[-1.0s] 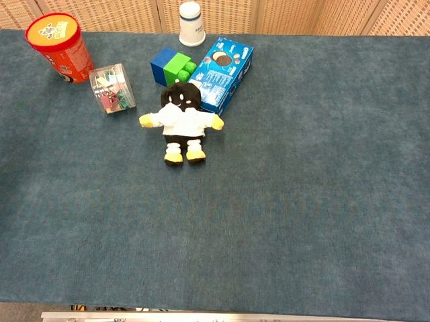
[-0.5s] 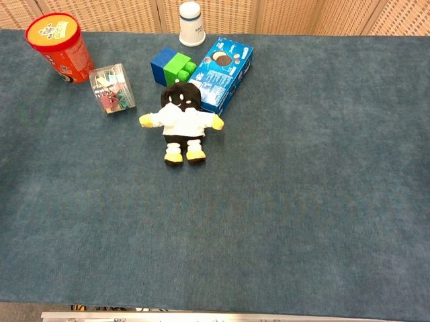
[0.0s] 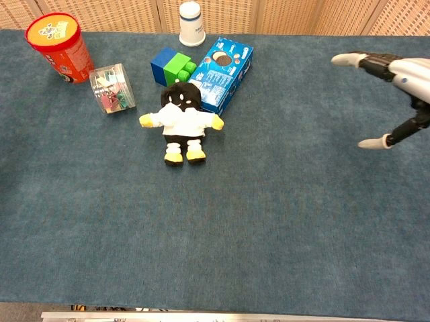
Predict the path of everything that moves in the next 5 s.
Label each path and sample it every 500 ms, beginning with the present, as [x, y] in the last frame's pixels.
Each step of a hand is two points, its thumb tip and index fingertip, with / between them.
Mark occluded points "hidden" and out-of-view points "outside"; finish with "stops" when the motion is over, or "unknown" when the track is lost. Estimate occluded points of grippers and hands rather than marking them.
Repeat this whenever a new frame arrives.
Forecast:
white five-fingered robot hand: [359, 144]/[333, 60] [247, 128]/[234, 70] [202, 119]/[191, 66] [169, 118]/[161, 72] [165, 126]/[158, 81] [165, 123]/[157, 77] [160, 129]/[154, 85] [164, 122]/[157, 76] [166, 130]/[158, 84] [202, 107]/[187, 48] [356, 77]/[338, 0]

